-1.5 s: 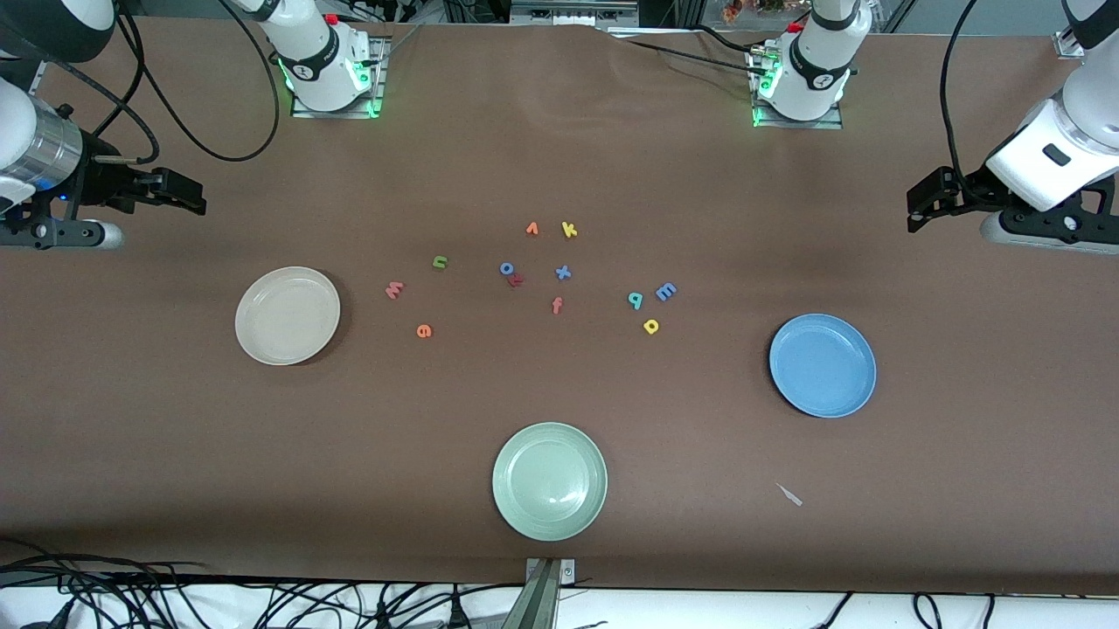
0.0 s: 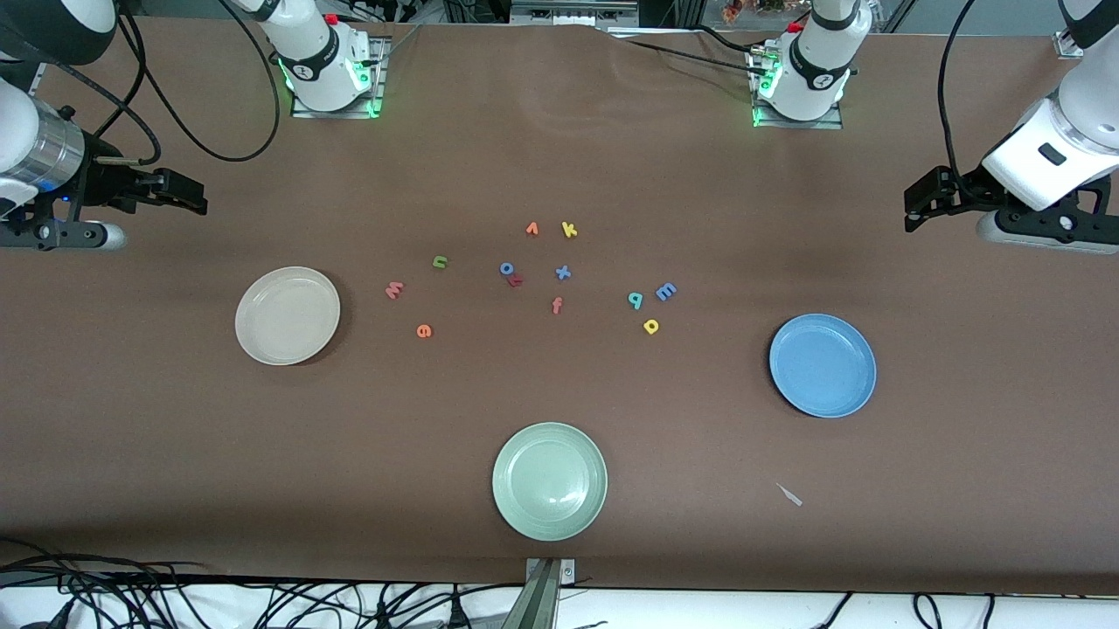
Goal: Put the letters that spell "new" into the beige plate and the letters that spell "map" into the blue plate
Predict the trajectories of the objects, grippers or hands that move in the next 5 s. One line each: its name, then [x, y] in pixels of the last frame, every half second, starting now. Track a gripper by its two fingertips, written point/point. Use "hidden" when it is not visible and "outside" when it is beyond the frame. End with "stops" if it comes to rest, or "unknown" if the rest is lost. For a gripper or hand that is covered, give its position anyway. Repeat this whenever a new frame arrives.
robot's left gripper: [909, 225]/[981, 233] [912, 225]/[984, 233] [912, 225]/[983, 232] [911, 223]/[983, 231] [911, 221]/[982, 229] [911, 221]/[982, 229] [911, 220]/[982, 228] [876, 221]/[944, 232] [785, 256]/[841, 275] [718, 283]/[762, 313] [678, 277]/[710, 310]
robot's right gripper: [139, 208]/[203, 209] [140, 209]/[204, 210] [137, 210]/[201, 210] [151, 217]/[214, 211] [213, 246]/[270, 235] [279, 270]/[332, 275] [334, 275]/[380, 290] [359, 276]/[399, 293] [369, 273]/[406, 292] [375, 277]/[411, 296] [375, 282]/[410, 302]

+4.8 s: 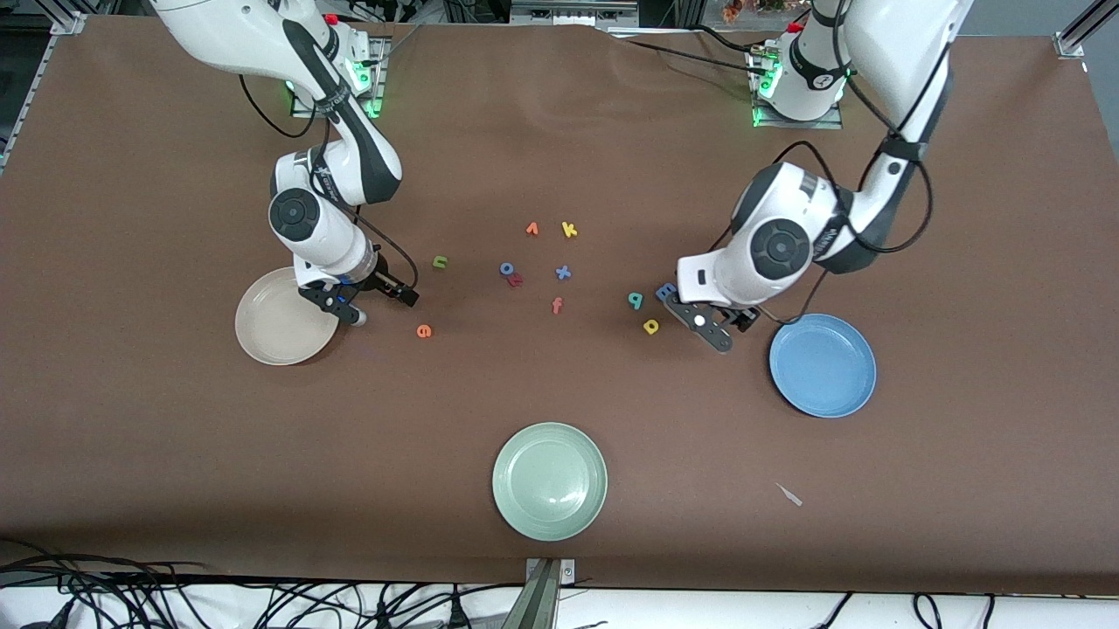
red letter w: [393, 290] [393, 290] [393, 290] [393, 290] [393, 290] hidden [320, 313] hidden hidden hidden hidden
robot's left gripper: [689, 285]/[726, 317] [664, 266]/[695, 298] [655, 267]/[686, 298] [655, 276]/[682, 302] [655, 279]/[680, 305] [661, 292]/[671, 303] [690, 300]/[699, 309] [775, 326]/[784, 337] [820, 347]/[829, 358] [807, 345]/[831, 372] [758, 338]/[799, 367]
robot's right gripper: [375, 282]/[410, 301] [377, 283]/[409, 301] [384, 287]/[406, 299] [390, 291]/[400, 297] [387, 290]/[398, 295] [337, 295]/[350, 298] [307, 303]/[321, 304] [288, 311]/[331, 313] [331, 316]/[376, 322] [371, 320]/[415, 327] [394, 320]/[437, 326]

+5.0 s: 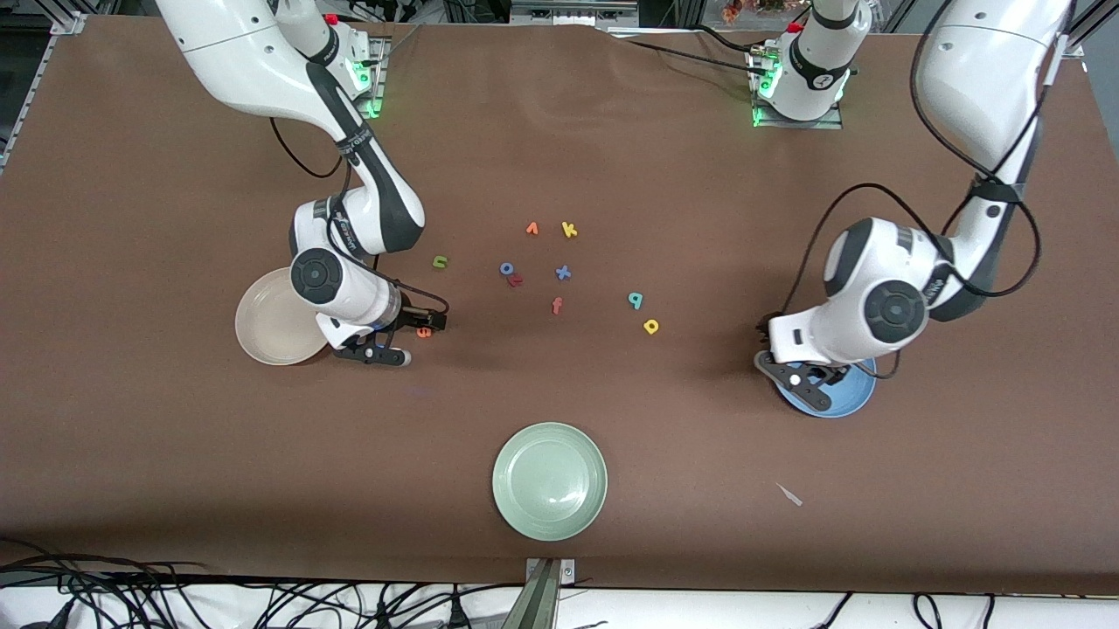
robot's left gripper: [766, 338]/[806, 369] [691, 327]/[739, 338] [642, 322]/[688, 320] [624, 321]/[666, 316] [633, 324]/[664, 320] [642, 327]/[656, 324] [669, 327]/[684, 326] [761, 332]/[777, 333] [793, 355]/[809, 357] [780, 359]/[808, 364] [698, 327]/[747, 334]
robot's right gripper: [394, 320]/[436, 326] [397, 322]/[441, 325] [403, 325]/[447, 327] [405, 326]/[442, 328] [410, 328]/[435, 329] [410, 329]/[434, 330] [411, 330]/[434, 331] [413, 331]/[432, 333] [414, 332]/[431, 334] [416, 334]/[429, 335] [399, 329]/[413, 329]

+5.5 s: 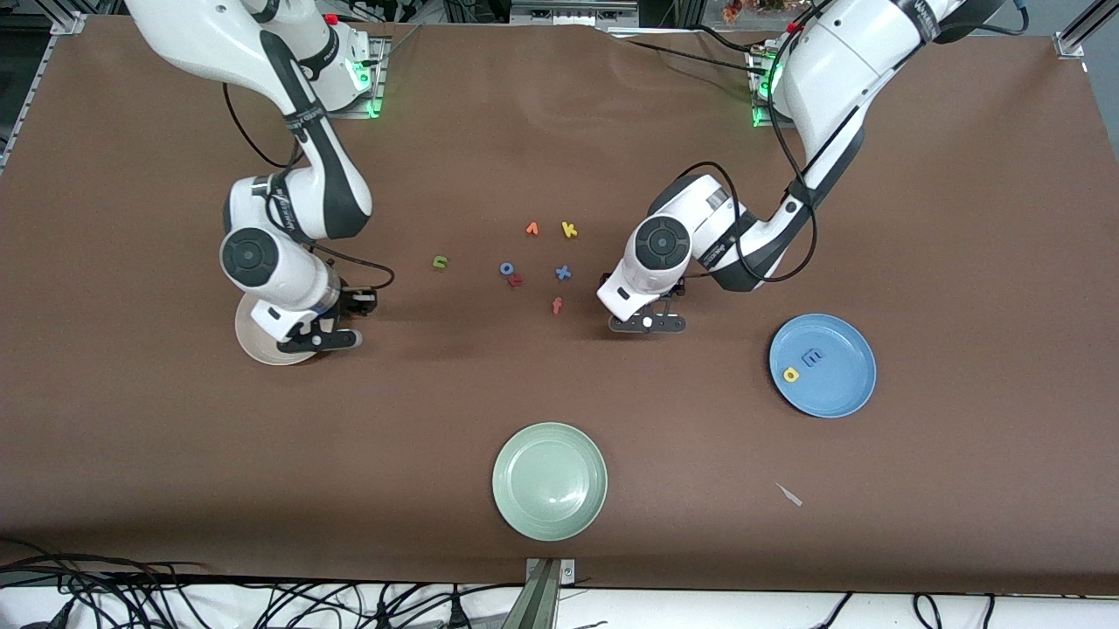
robot's left gripper: [616, 290]/[661, 291] [616, 290]/[656, 297] [631, 297]/[645, 300] [706, 314]/[721, 318] [818, 349]/[832, 355] [804, 359]/[841, 376] [835, 309]/[895, 330] [905, 255]/[978, 269] [881, 239]/[947, 246] [883, 232]/[948, 238] [882, 224]/[947, 230]
robot's right gripper: [348, 313]/[362, 311] [306, 303]/[320, 300] [291, 302]/[323, 297] [338, 288]/[384, 289] [385, 269]/[428, 277] [406, 255]/[446, 267] [416, 252]/[455, 263] [424, 257]/[453, 264] [431, 260]/[447, 264] [434, 262]/[445, 265] [426, 266]/[438, 269]

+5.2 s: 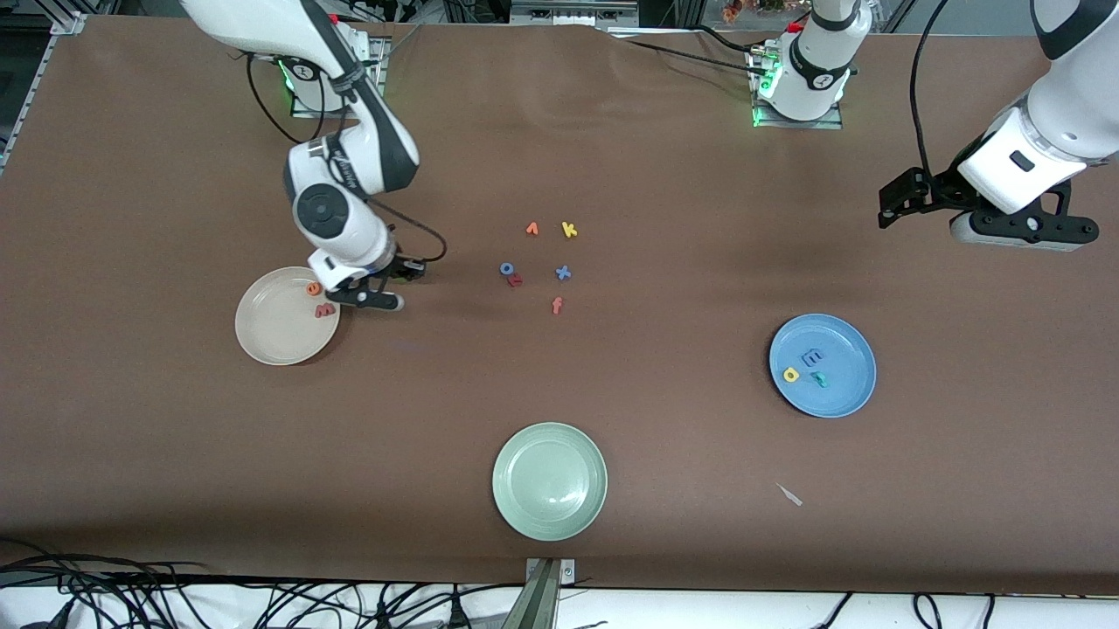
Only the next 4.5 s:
robot's right gripper: [396, 275]/[409, 276] [333, 290]/[347, 289] [291, 299]/[313, 297] [282, 304]/[329, 297] [290, 287]/[341, 278] [271, 278]/[326, 267] [191, 245]/[255, 234] [135, 214]/[202, 209] [143, 226]/[210, 220] [136, 231]/[203, 226]

